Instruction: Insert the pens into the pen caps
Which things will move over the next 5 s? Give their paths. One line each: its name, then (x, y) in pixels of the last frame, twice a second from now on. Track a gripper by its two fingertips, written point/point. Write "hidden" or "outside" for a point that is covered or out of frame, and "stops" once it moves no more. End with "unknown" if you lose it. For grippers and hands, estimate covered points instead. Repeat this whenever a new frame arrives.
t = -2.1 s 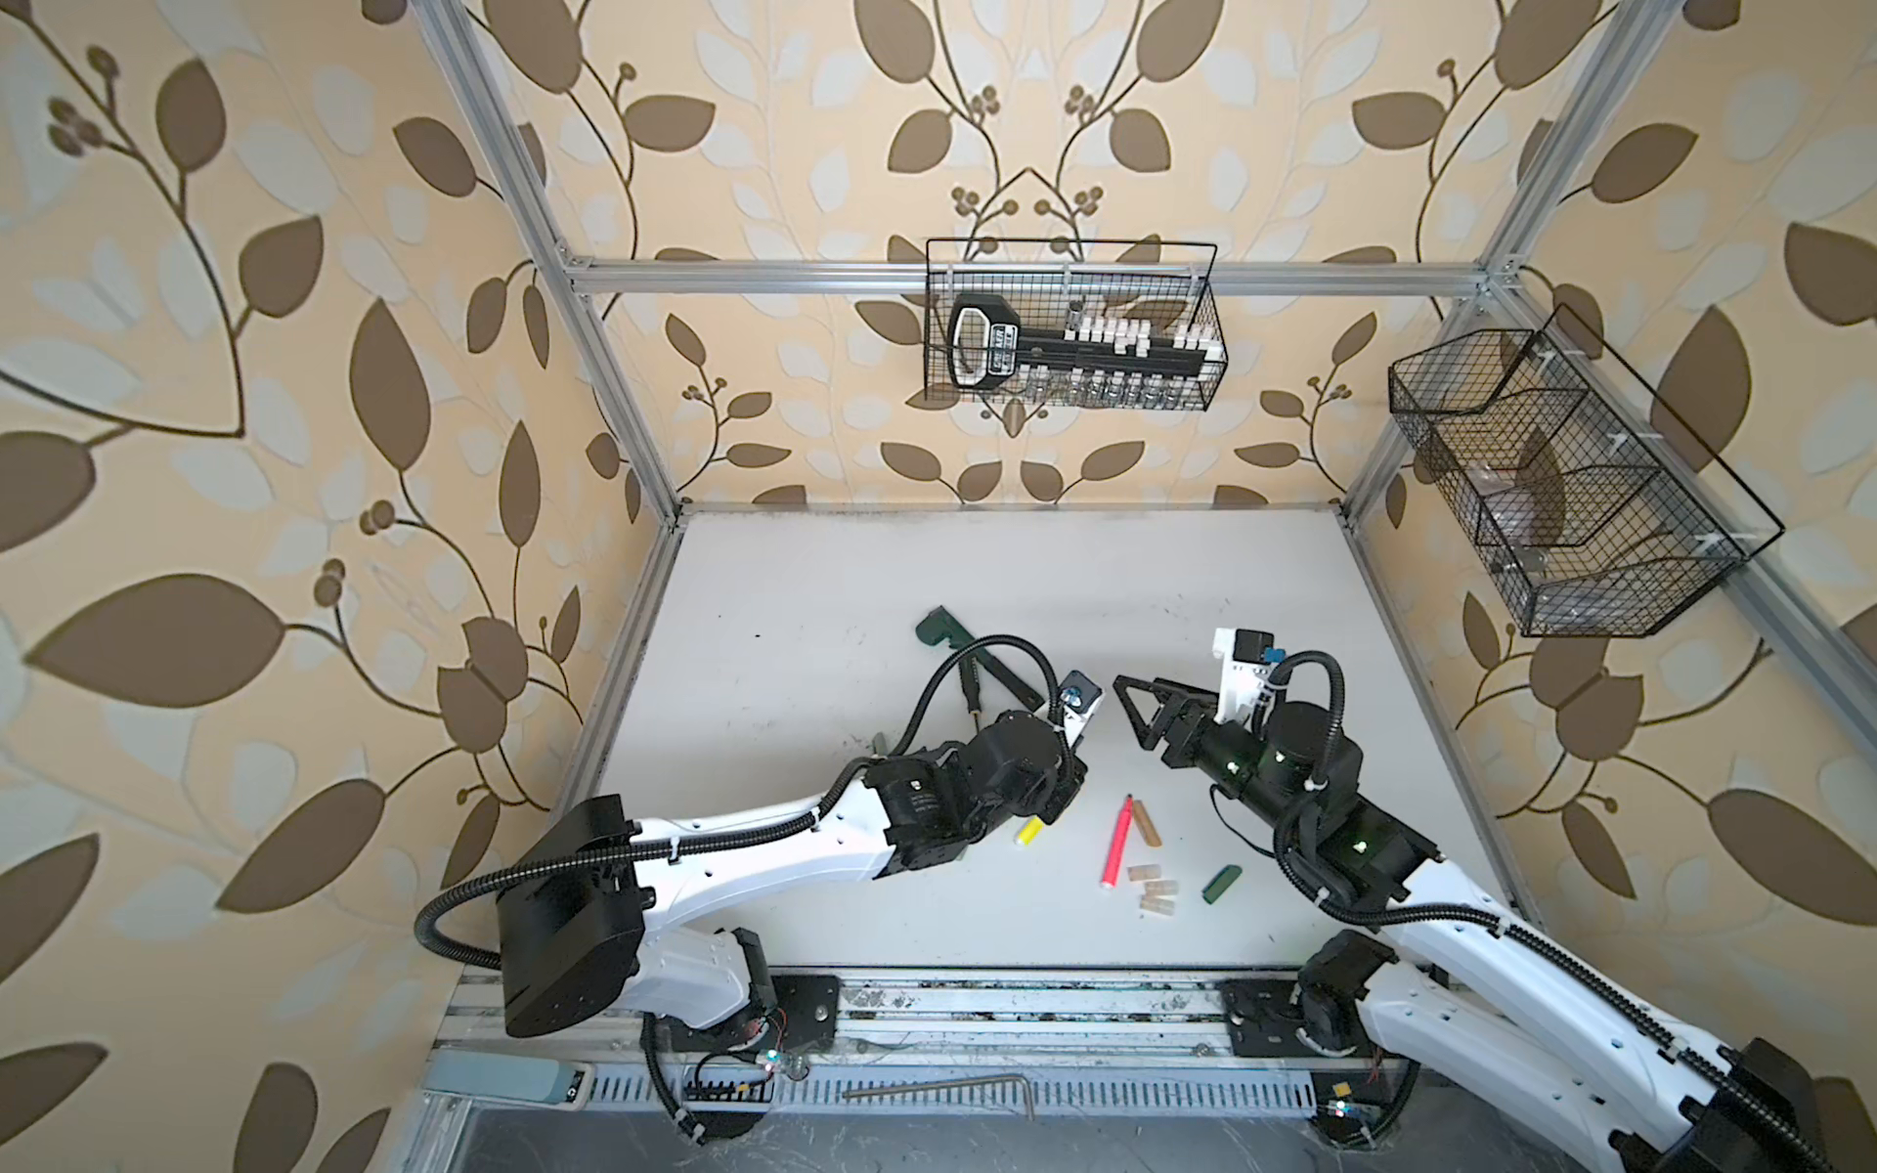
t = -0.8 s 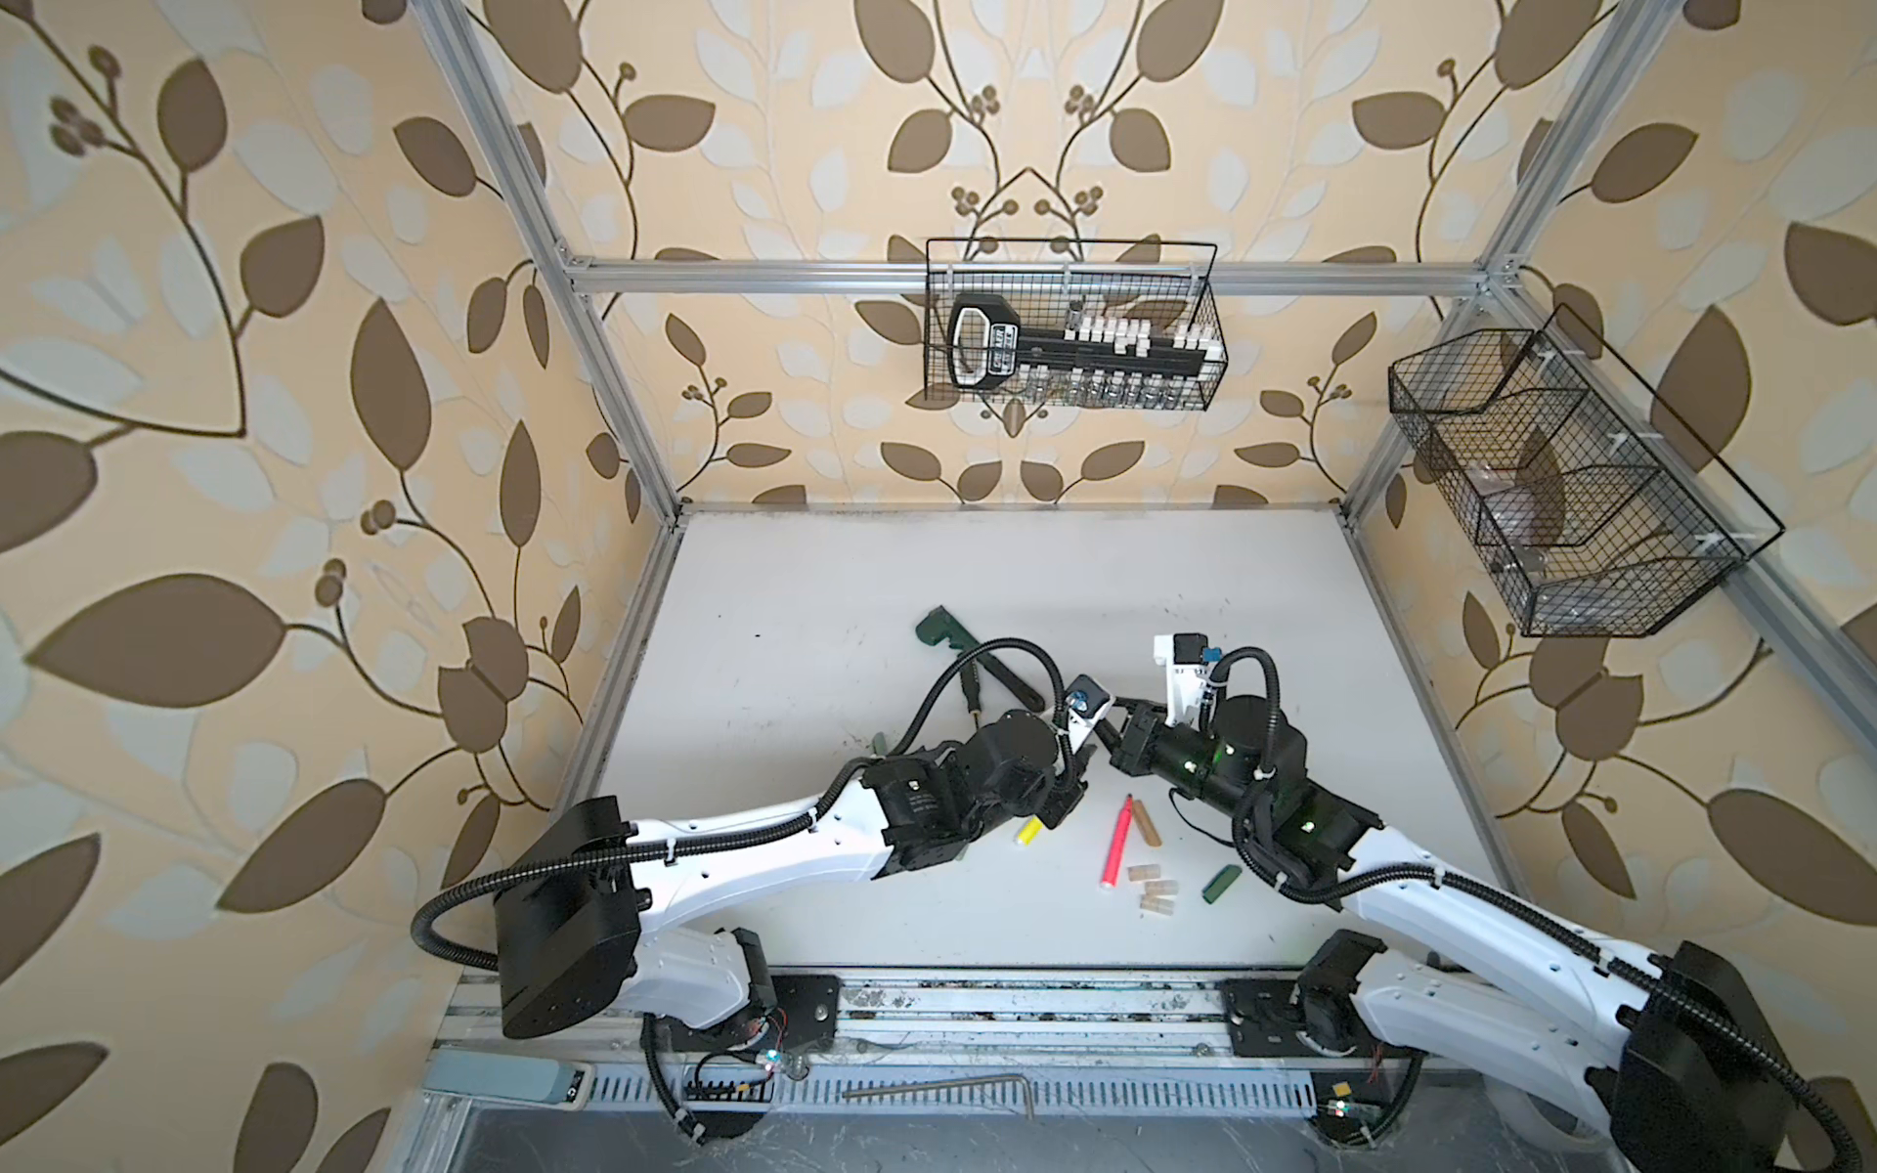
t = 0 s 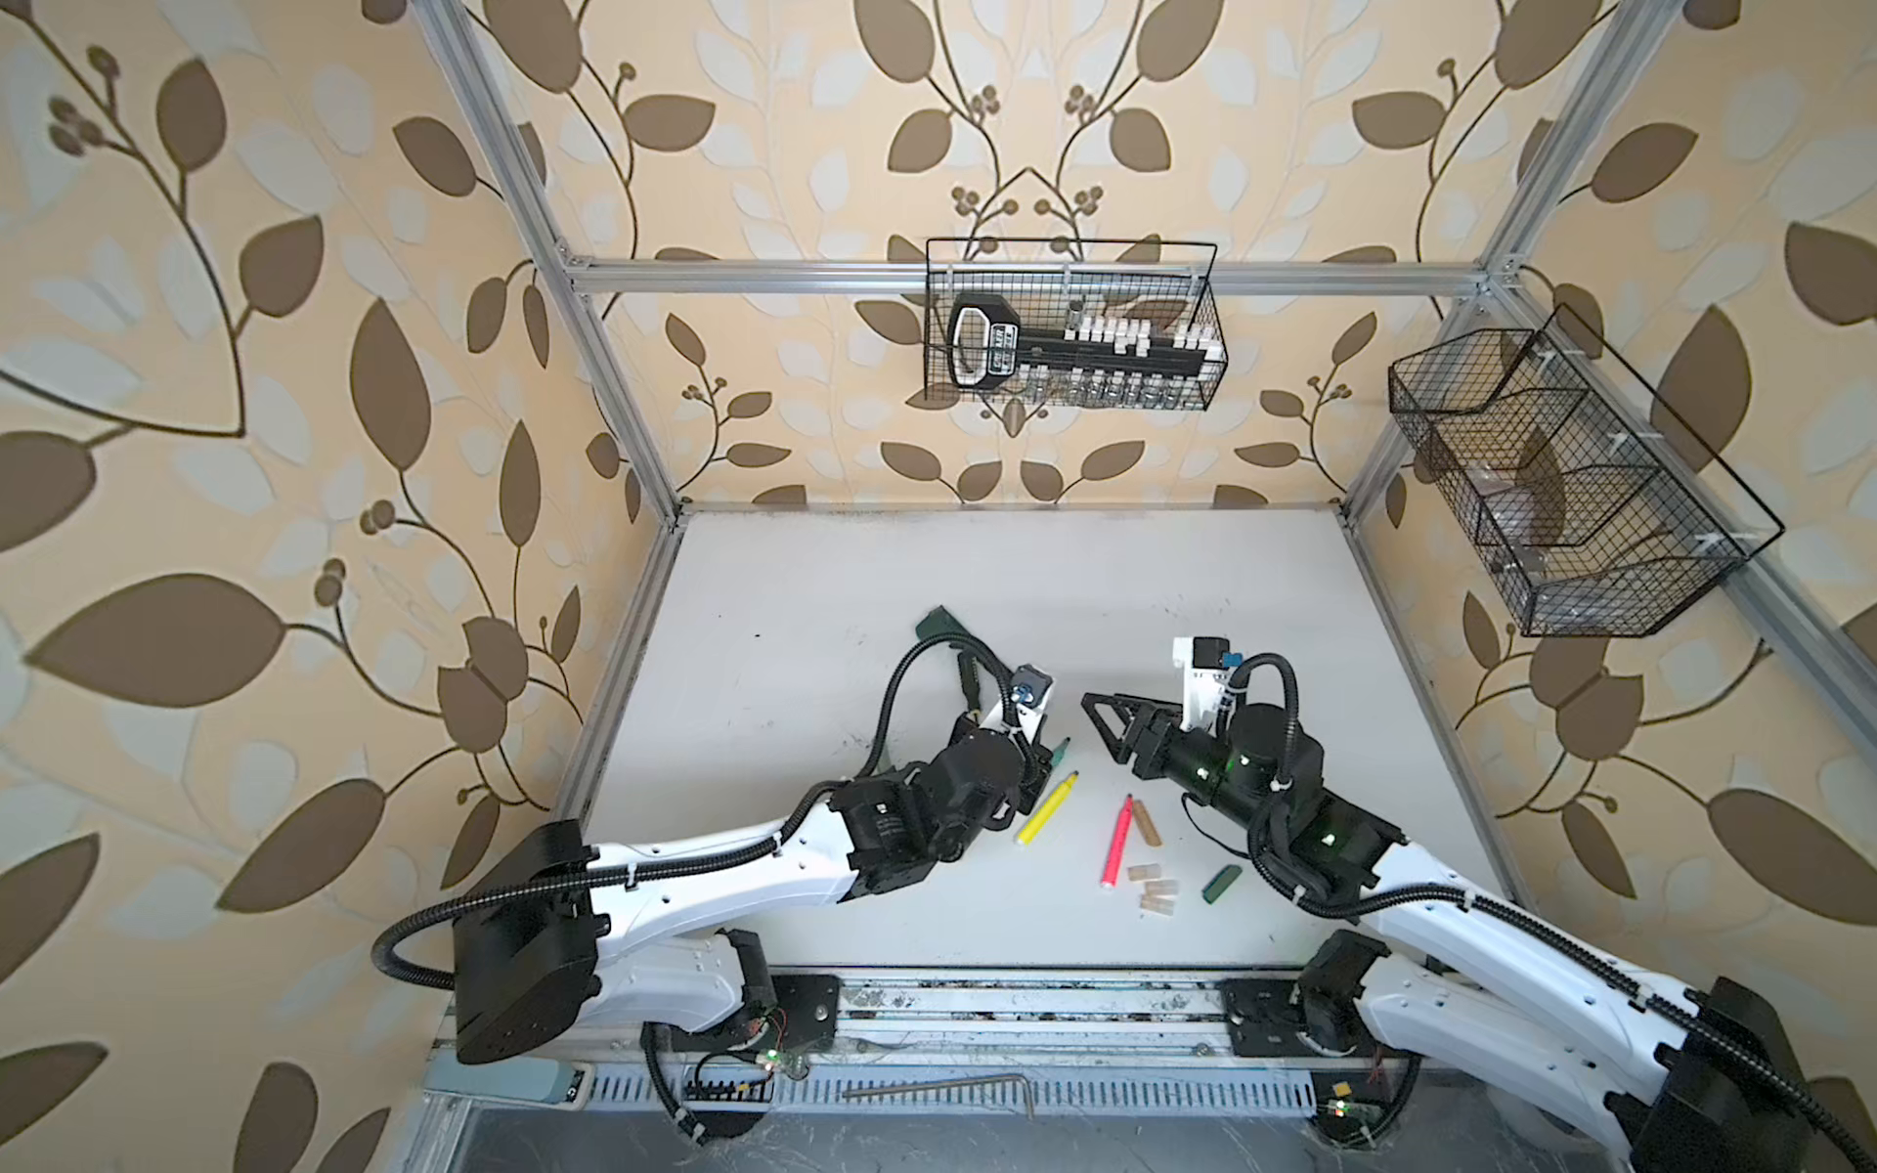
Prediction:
tan pen: hidden hidden hidden (1009, 704) (1030, 717) (1047, 727) stops
robot's left gripper: (1033, 713)/(1039, 717) (977, 679)/(983, 680) (971, 690)/(978, 691) (1018, 708)/(1025, 711) (1051, 727)/(1057, 731) stops
robot's right gripper: (1087, 698)/(1113, 700) (1114, 692)/(1151, 701) (1105, 756)/(1147, 755) (1117, 839)/(1151, 832) (1138, 834)/(1163, 831) (1147, 840)/(1170, 838) (1156, 819)/(1178, 819) (1153, 779)/(1178, 780) (1148, 762)/(1173, 764) (1166, 770)/(1171, 771) (1143, 782)/(1156, 783)

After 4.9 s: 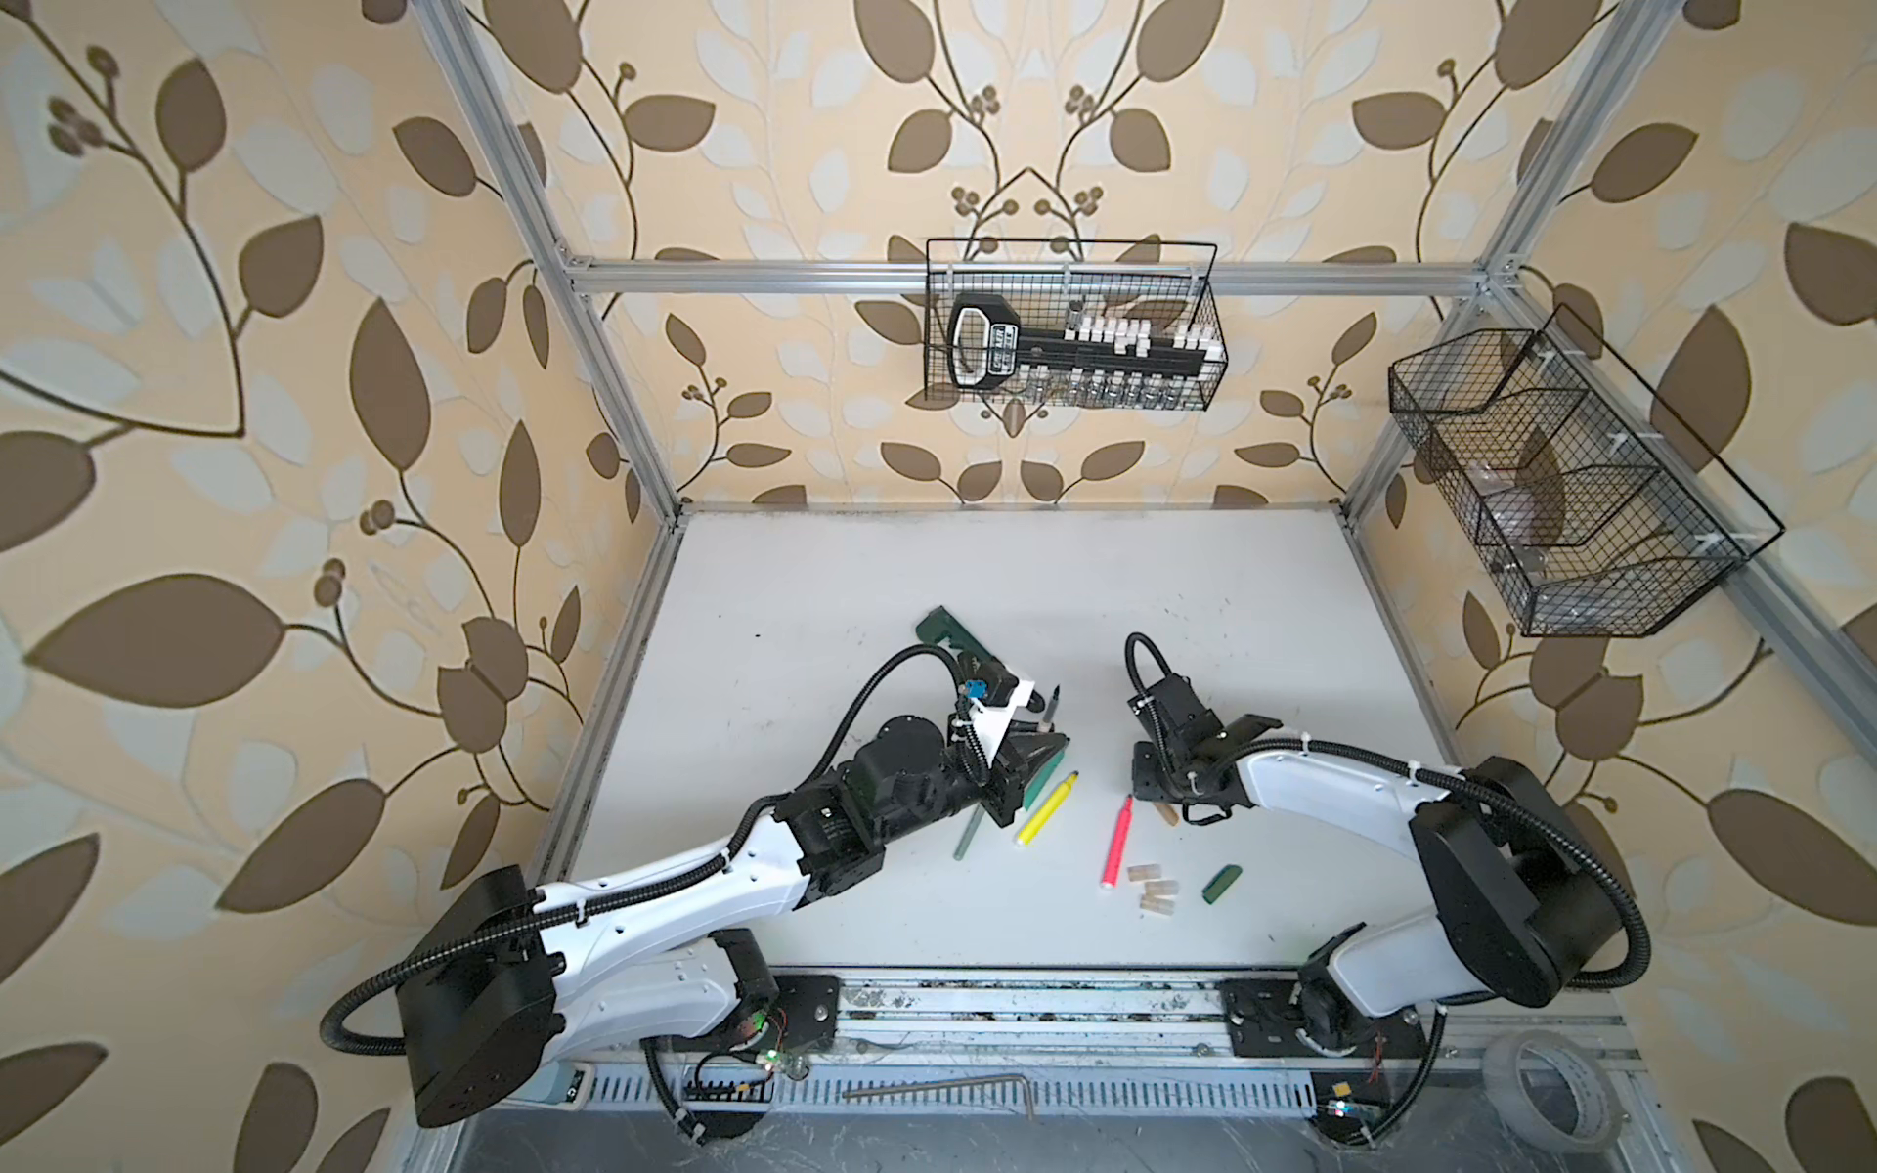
tan pen cap: (1164, 806) hidden hidden hidden hidden hidden hidden hidden (1170, 692) (1153, 698) (1120, 689)
robot's right gripper: (1153, 778)/(1161, 779) (1135, 805)/(1155, 805) (1160, 796)/(1187, 797) (1180, 823)/(1199, 826) (1177, 817)/(1188, 819) (1166, 799)/(1185, 802) (1168, 792)/(1177, 793) (1160, 723)/(1167, 725) (1195, 598)/(1201, 600) (1153, 674)/(1159, 674) (1119, 671)/(1123, 670)

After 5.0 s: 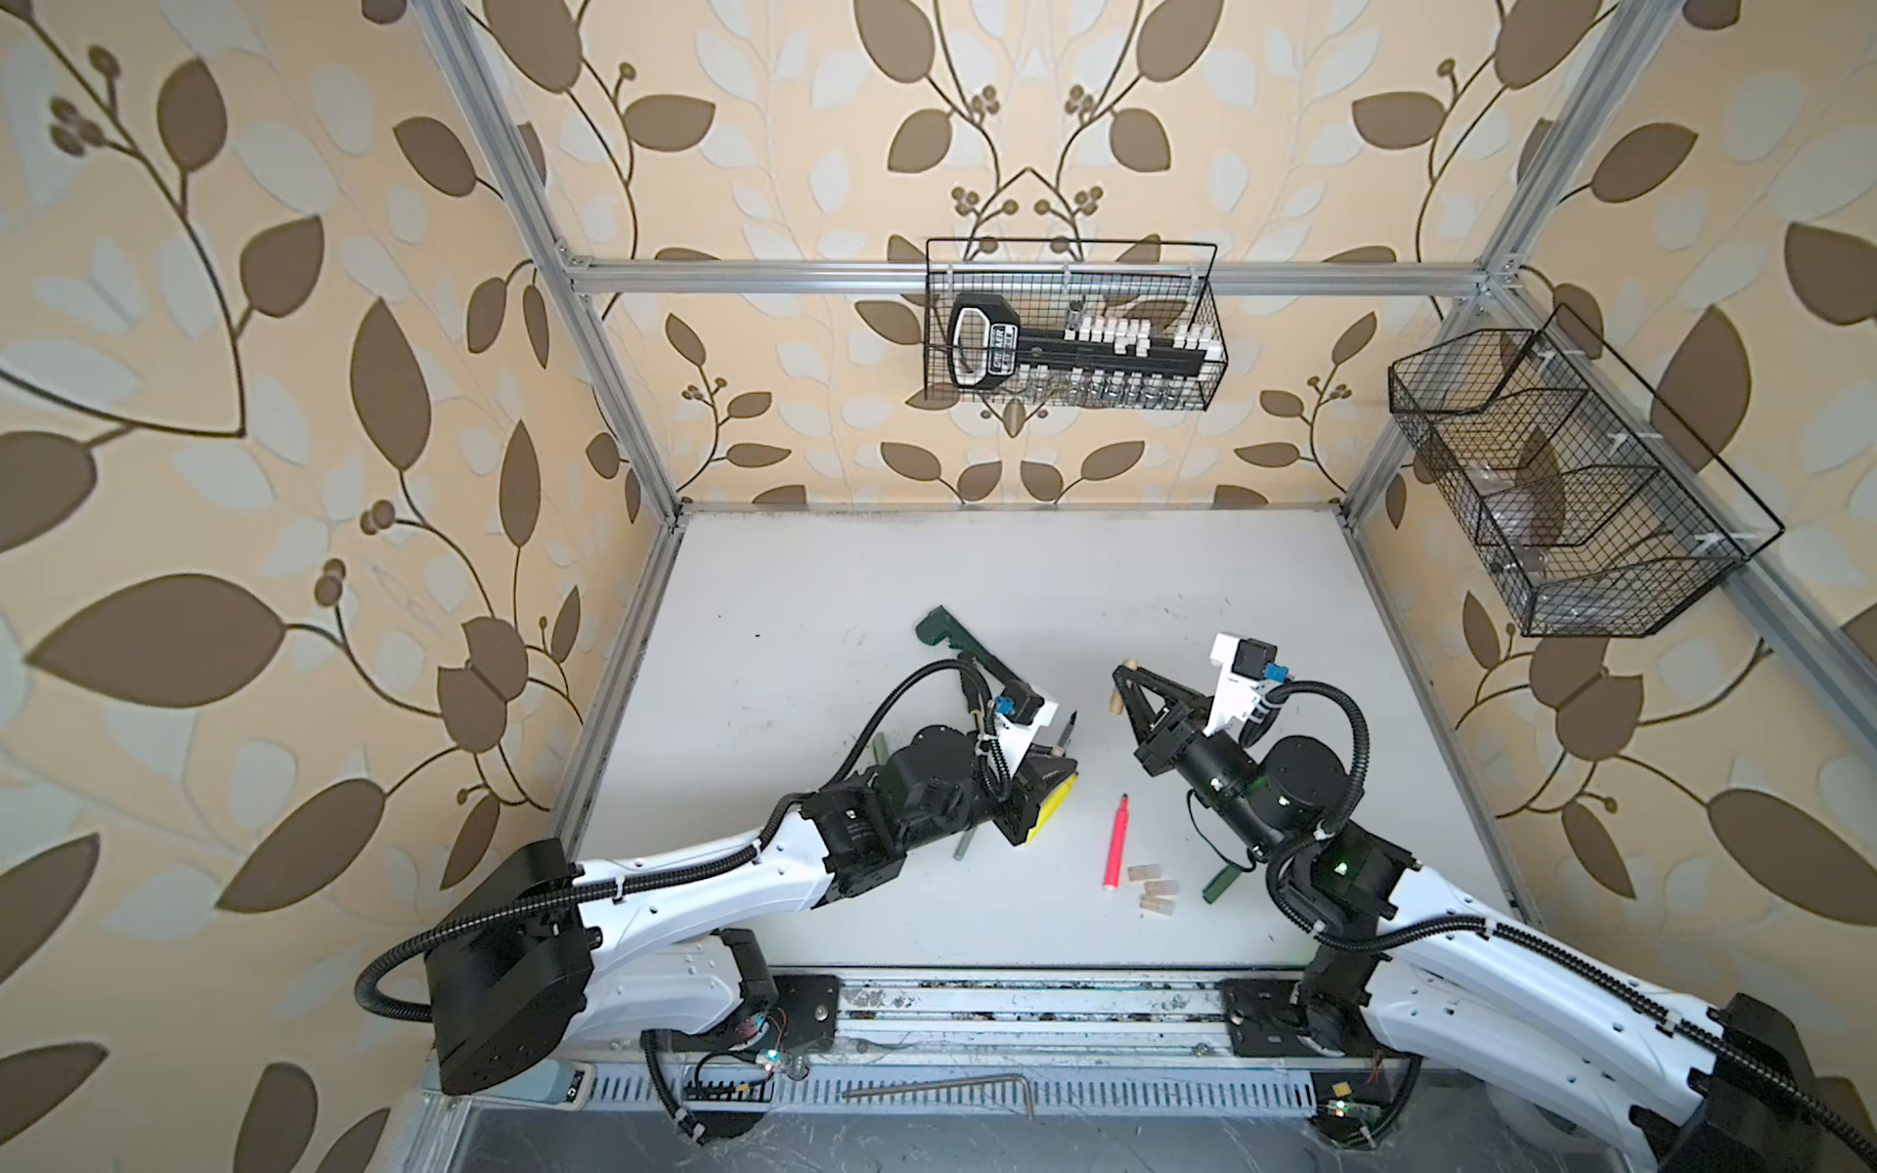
tan pen: (1059, 745) (1059, 745) (1059, 745) (1062, 745) (1062, 745) (1059, 745) (1050, 757) (1050, 786) stops
tan pen cap: (1120, 689) (1100, 689) (1079, 692) (1081, 690) (1085, 686) (1079, 692) (1067, 710) (1076, 745) (1082, 751) (1076, 748) (1060, 748)
robot's left gripper: (1067, 758)/(1072, 763) (1068, 758)/(1073, 763) (1069, 759)/(1074, 763) (1071, 761)/(1076, 766) (1070, 760)/(1075, 765) (1067, 755)/(1072, 760) (1058, 761)/(1063, 766) (1054, 796)/(1059, 802) (1056, 797)/(1061, 803) (1050, 791)/(1055, 796) (1047, 781)/(1053, 786)
robot's right gripper: (1119, 671)/(1123, 670) (1097, 671)/(1101, 670) (1076, 676)/(1080, 675) (1080, 672)/(1084, 671) (1083, 670)/(1087, 669) (1078, 673)/(1081, 672) (1066, 692)/(1070, 692) (1071, 733)/(1075, 733) (1078, 739)/(1083, 739) (1076, 737)/(1080, 737) (1054, 742)/(1058, 742)

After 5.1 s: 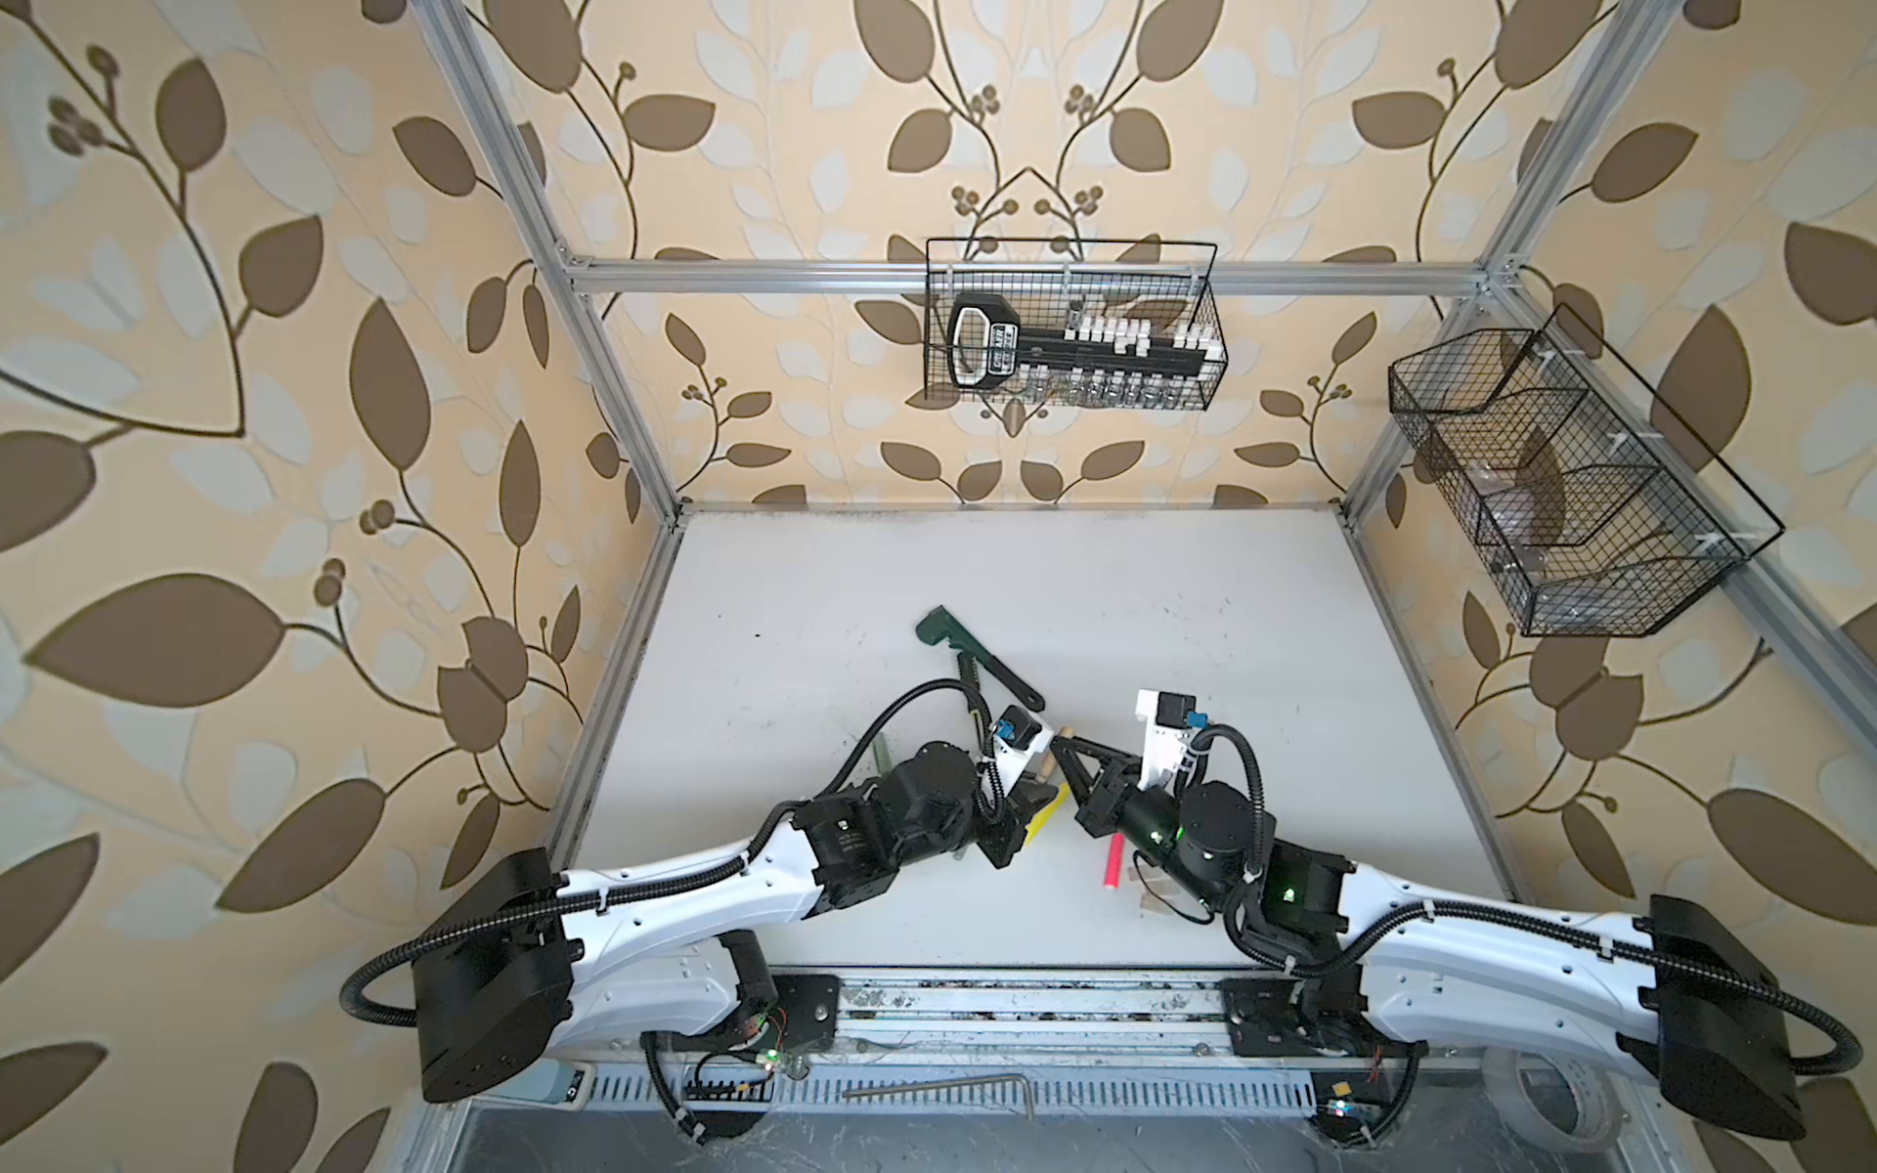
tan pen: (1041, 774) (1047, 760) (1050, 751) (1050, 751) (1050, 751) (1050, 750) (1049, 747) (1046, 746) (1038, 747) (981, 739) hidden
tan pen cap: (1056, 748) (1062, 733) (1063, 724) (1062, 724) (1062, 724) (1063, 723) (1064, 721) (1062, 722) (1055, 722) (989, 712) hidden
robot's left gripper: (1047, 781)/(1052, 786) (1056, 767)/(1060, 772) (1061, 758)/(1066, 763) (1061, 756)/(1066, 762) (1061, 756)/(1067, 761) (1061, 756)/(1066, 761) (1053, 754)/(1059, 759) (1045, 737)/(1050, 743) (1046, 738)/(1051, 744) (976, 707)/(982, 710) (913, 769)/(920, 769)
robot's right gripper: (1054, 744)/(1058, 744) (1045, 769)/(1071, 763) (1077, 735)/(1115, 730) (1068, 714)/(1107, 712) (1057, 718)/(1079, 716) (1049, 699)/(1078, 699) (1047, 690)/(1053, 690) (1047, 691)/(1053, 692) (1050, 695)/(1056, 695) (1084, 716)/(1114, 712) (1232, 732)/(1279, 740)

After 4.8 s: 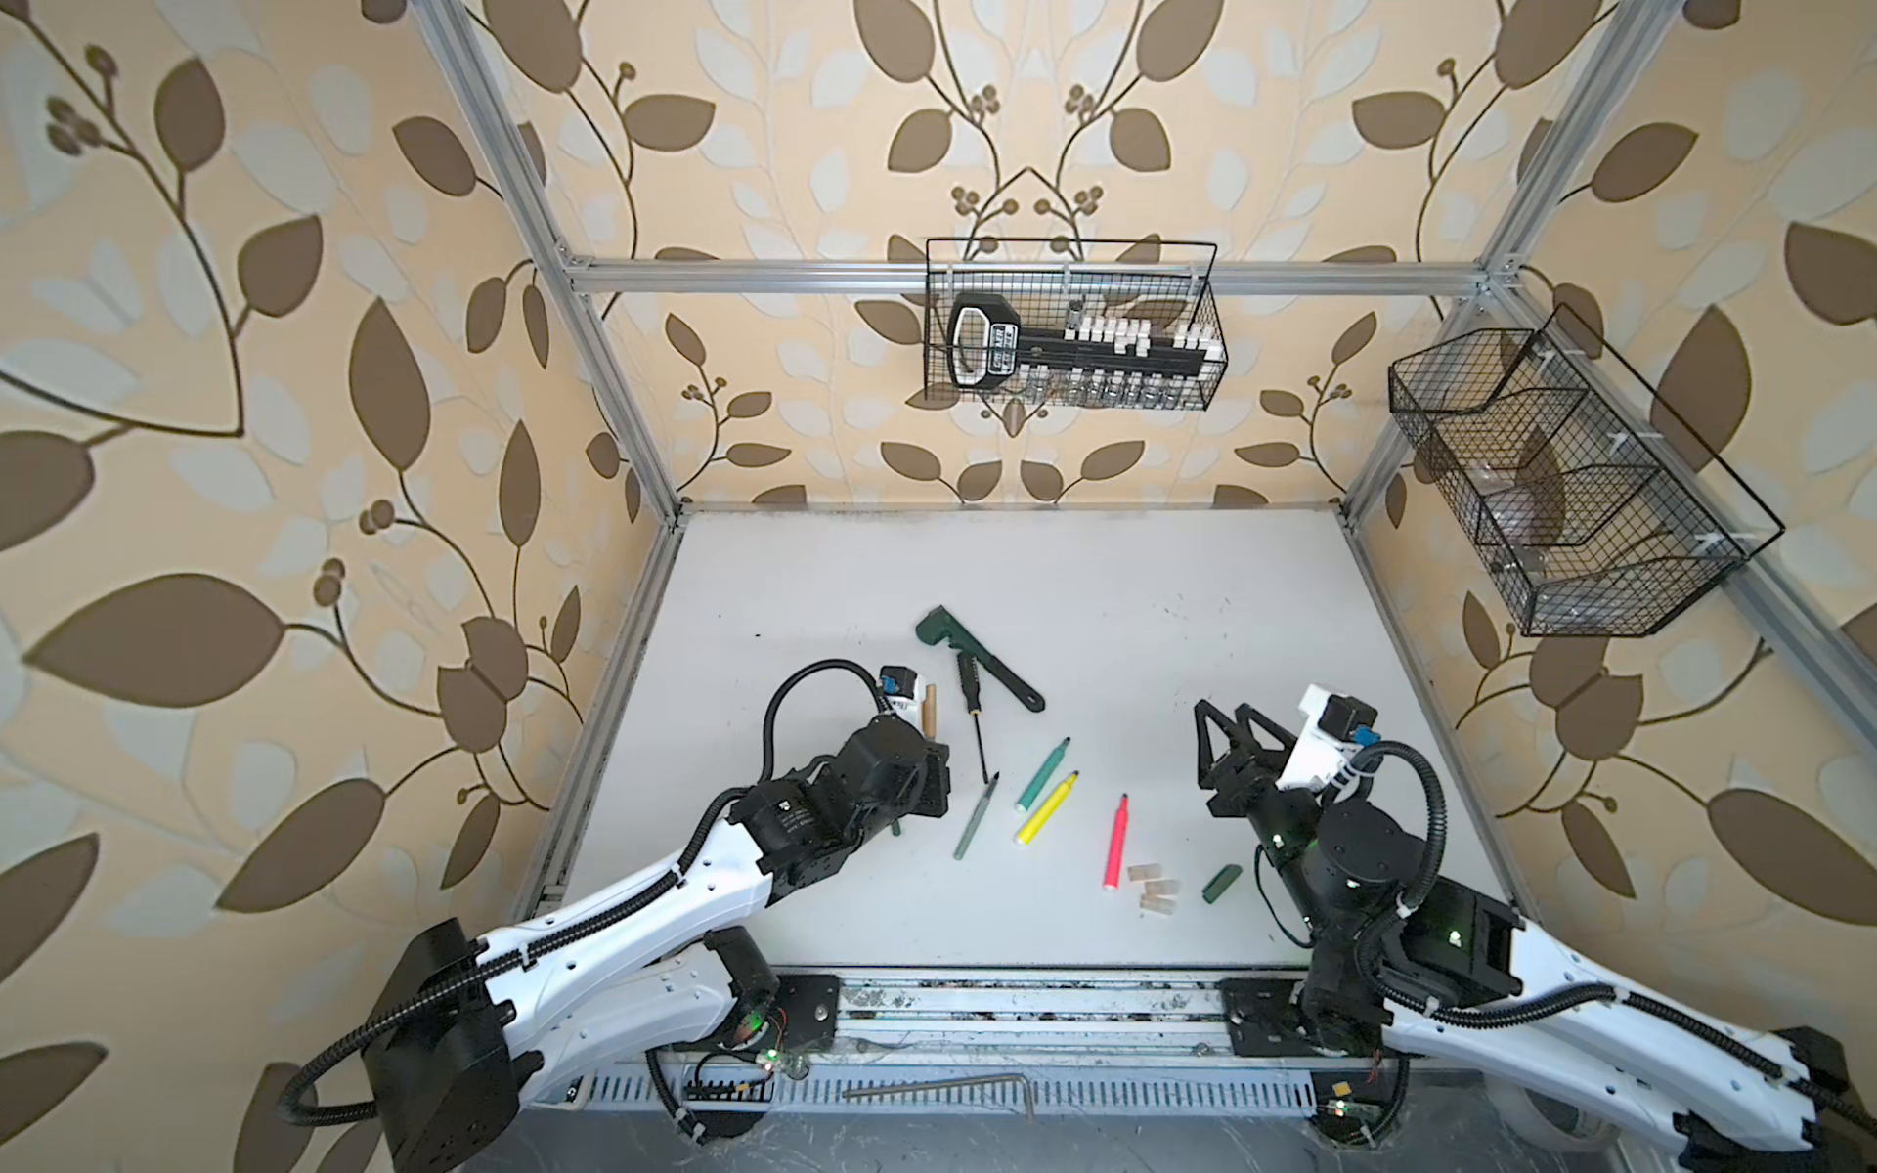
tan pen: (930, 733) hidden hidden hidden (909, 792) stops
tan pen cap: (930, 704) hidden hidden hidden hidden hidden hidden (900, 751) hidden hidden hidden
pale green pen: (977, 815) (977, 815) (977, 815) (977, 815) (977, 815) (978, 816) (980, 817) (982, 818) hidden hidden (997, 713)
robot's left gripper: (938, 752)/(944, 752) (898, 774)/(904, 774) (908, 765)/(914, 764) (910, 778)/(923, 777) (905, 761)/(938, 760) (951, 802)/(982, 812) (963, 823)/(989, 834) (969, 830)/(980, 836) (982, 824)/(986, 826) (1011, 727)/(1016, 729) (994, 730)/(998, 732)
robot's right gripper: (1198, 705)/(1236, 709) (1244, 727)/(1290, 739) (1235, 729)/(1277, 744) (1235, 723)/(1278, 738) (1235, 723)/(1279, 738) (1235, 723)/(1278, 739) (1234, 723)/(1278, 739) (1234, 723)/(1278, 739) (1234, 723)/(1278, 739) (1230, 722)/(1276, 738) (1163, 719)/(1207, 726)

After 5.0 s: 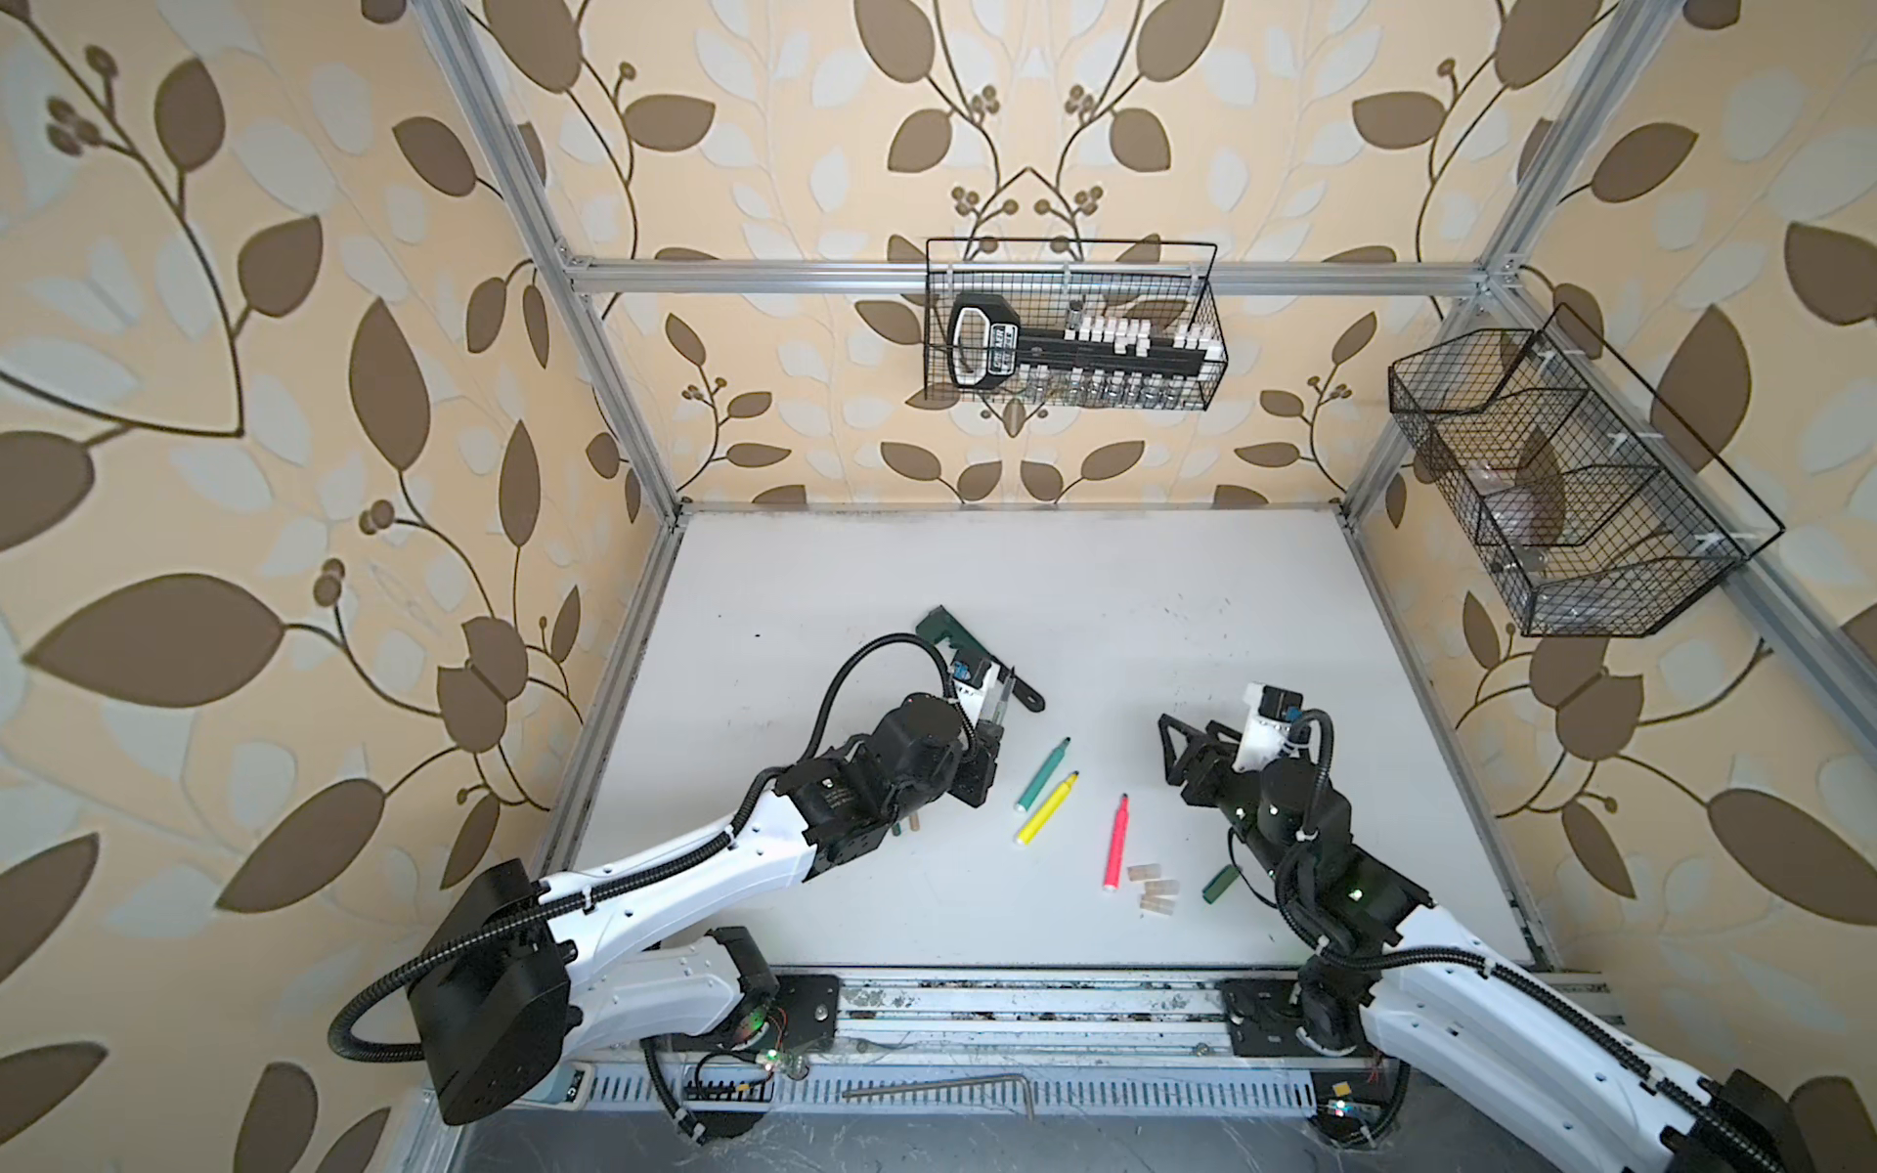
pale green pen: (997, 713) (1056, 748) (1067, 768) (1066, 771) (1065, 773) (1062, 777) (1067, 780) (994, 717) (983, 707) stops
robot's left gripper: (994, 730)/(998, 732) (1046, 770)/(1049, 773) (1065, 791)/(1068, 794) (1064, 793)/(1067, 797) (1060, 791)/(1071, 804) (1062, 789)/(1077, 807) (1072, 806)/(1074, 808) (999, 733)/(1003, 735) (982, 718)/(987, 720) stops
robot's right gripper: (1163, 719)/(1207, 726) (1104, 741)/(1138, 732) (1097, 739)/(1124, 737) (1076, 742)/(1080, 742) (1071, 748)/(1074, 748) (1084, 755)/(1087, 755) (1087, 755)/(1090, 755) (1081, 741)/(1108, 746) (1178, 851)/(1216, 861) (1206, 852)/(1241, 869) (1209, 862)/(1243, 881)

